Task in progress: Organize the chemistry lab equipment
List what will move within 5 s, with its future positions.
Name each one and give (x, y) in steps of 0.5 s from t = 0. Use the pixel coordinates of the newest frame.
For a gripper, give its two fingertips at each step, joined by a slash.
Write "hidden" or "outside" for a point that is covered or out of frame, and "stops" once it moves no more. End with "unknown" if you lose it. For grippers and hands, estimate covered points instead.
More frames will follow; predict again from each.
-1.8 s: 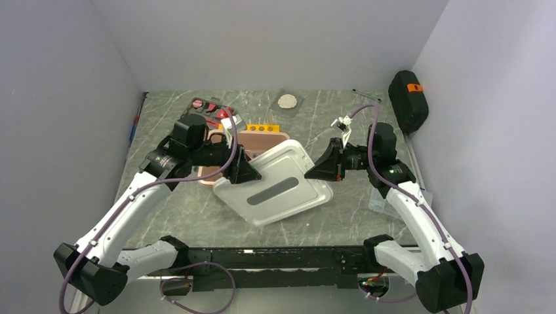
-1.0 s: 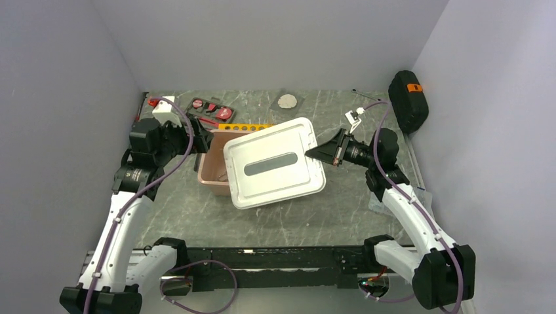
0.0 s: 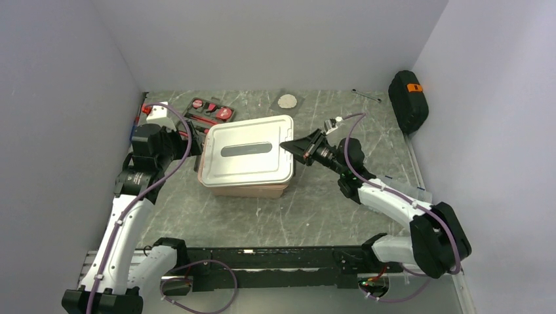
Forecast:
robot's left gripper: (174, 141)/(201, 137) (180, 144)/(204, 141) (187, 146)/(209, 144) (188, 148)/(210, 147) (189, 151)/(210, 151) (191, 155)/(212, 155) stops
robot's right gripper: (281, 144)/(281, 145) (274, 144)/(275, 145) (277, 146)/(277, 148) (287, 146)/(296, 156) (295, 144)/(308, 150) (282, 156)/(298, 159) (283, 160)/(295, 161) (285, 161)/(293, 162) (284, 160)/(296, 162) (284, 144)/(309, 148) (291, 158)/(307, 162)

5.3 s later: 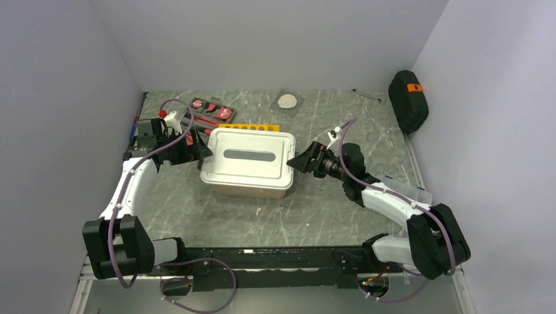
robot's left gripper: (192, 158)/(212, 153) (194, 160)/(213, 155) (193, 160)/(213, 155) (193, 160)/(212, 155) (191, 161)/(211, 155) (189, 161)/(209, 155) (196, 161)/(214, 154) (206, 165)/(220, 157) (207, 159)/(217, 155) (206, 159)/(218, 156) (196, 157)/(218, 154)
robot's right gripper: (288, 162)/(301, 166) (281, 162)/(287, 168) (284, 161)/(287, 165) (281, 159)/(289, 162) (279, 158)/(288, 160) (279, 157)/(288, 158) (282, 155)/(291, 156) (281, 155)/(291, 156) (282, 154)/(292, 155) (282, 155)/(291, 156) (283, 155)/(304, 156)

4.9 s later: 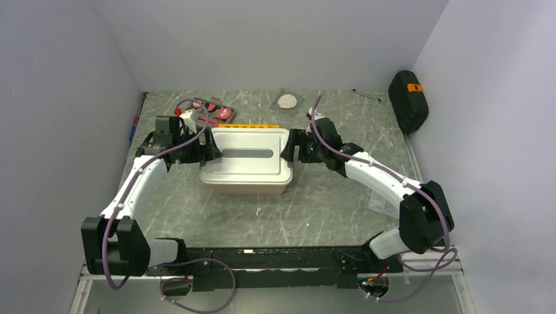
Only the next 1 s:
robot's left gripper: (199, 157)/(220, 155) (166, 146)/(194, 143) (147, 147)/(178, 143)
robot's right gripper: (283, 155)/(302, 156) (307, 139)/(332, 141) (351, 137)/(381, 142)

